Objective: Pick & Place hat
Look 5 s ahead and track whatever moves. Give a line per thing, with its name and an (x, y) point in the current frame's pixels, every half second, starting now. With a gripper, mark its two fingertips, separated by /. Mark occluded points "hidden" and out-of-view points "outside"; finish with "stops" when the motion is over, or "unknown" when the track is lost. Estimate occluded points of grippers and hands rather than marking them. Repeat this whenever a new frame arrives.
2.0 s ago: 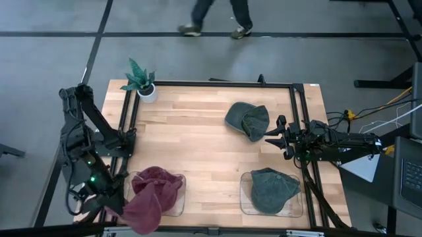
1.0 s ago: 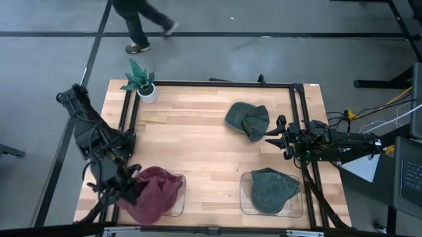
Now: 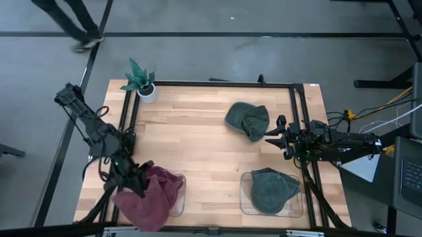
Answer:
maroon cap: (144, 206) (152, 199) (160, 191) (166, 185) stops
robot's left gripper: (143, 198)/(145, 197) (152, 193)/(153, 193) (164, 182)/(164, 182) (150, 185)/(150, 184) (146, 185)/(146, 185) (154, 164)/(153, 166) (148, 148)/(148, 155) (149, 147)/(151, 154) (162, 133)/(164, 141) (160, 111)/(164, 117) (166, 128)/(167, 137)

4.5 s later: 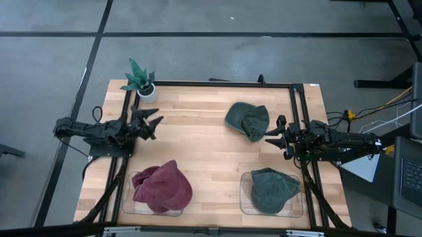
robot's left gripper: (160, 111)/(164, 117) (166, 128)/(167, 137) (166, 140)/(166, 148) stops
robot's right gripper: (265, 141)/(264, 136) (265, 141)/(264, 136) (265, 141)/(264, 136) (265, 141)/(264, 136) (265, 142)/(264, 137) (266, 136)/(266, 132) (242, 138)/(241, 132) (214, 153)/(211, 138) (193, 176)/(187, 162) (193, 189)/(185, 177) (210, 220)/(200, 208)

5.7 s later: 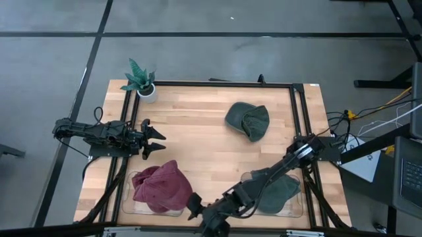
maroon cap: (166, 186) (166, 185) (172, 181) (183, 175) (185, 174) (185, 174) (185, 174) (186, 173) (186, 174) (184, 175) (178, 178)
maroon cap: (157, 189) (157, 189) (164, 188) (176, 185) stops
clear plastic tray: (154, 194) (154, 194) (163, 193) (177, 191) stops
robot's right gripper: (198, 228)/(189, 220) (187, 224)/(178, 216) (191, 213)/(182, 205) (213, 199)/(205, 190) (203, 200)/(197, 188) (186, 193)/(184, 179) (182, 185)/(179, 174) (179, 176)/(179, 176) (181, 173)/(181, 173) (177, 174)/(177, 174) (175, 181)/(175, 181)

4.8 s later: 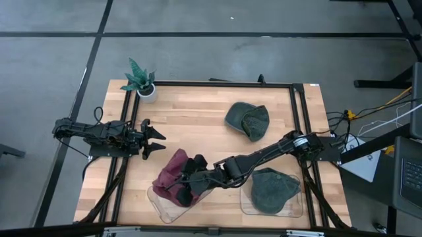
maroon cap: (180, 176) (175, 181) (175, 180) (174, 182) (177, 182) (181, 182) (184, 182) stops
robot's right gripper: (175, 179)/(175, 179) (173, 191)/(173, 191) (174, 190)/(175, 190) (177, 192)/(178, 191) (185, 192)/(185, 191) (181, 198)/(182, 187) (178, 197)/(177, 181) (185, 187)/(184, 172) (209, 163)/(207, 148) (230, 148)/(230, 133) (248, 141)/(249, 129)

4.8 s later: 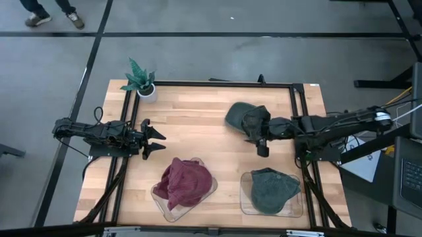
dark green cap: (248, 120) (248, 120) (248, 120) (247, 119) (247, 119) (247, 120) (247, 120) (247, 119) (244, 120) (237, 126) (229, 133)
robot's right gripper: (244, 141)/(245, 129) (251, 142)/(254, 132) (248, 140)/(251, 130) (247, 136)/(249, 131) (244, 134)/(244, 134) (244, 135)/(246, 132) (241, 141)/(246, 133) (237, 140)/(244, 131) (240, 134)/(244, 130) (230, 140)/(230, 140) (219, 138)/(219, 138)

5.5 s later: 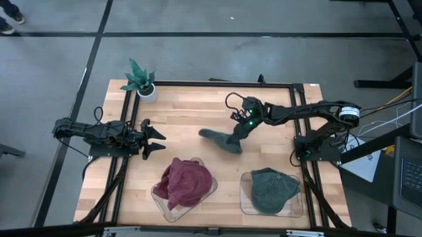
dark green cap: (222, 141) (218, 137) (216, 132) stops
robot's left gripper: (166, 140)/(166, 148) (166, 140)/(166, 148) (166, 140)/(166, 148) (160, 136)/(158, 147) (155, 125)/(157, 136) (151, 128)/(144, 136) (153, 123)/(145, 128) (169, 120)/(168, 127) (182, 121)/(183, 129) (190, 122)/(191, 129) (194, 125)/(194, 128)
robot's right gripper: (226, 143)/(226, 143) (220, 135)/(220, 135) (216, 129)/(216, 128) (213, 124)/(213, 124) (213, 123)/(213, 123) (213, 123)/(213, 123) (213, 123)/(213, 123) (216, 128)/(216, 128) (217, 126)/(217, 126) stops

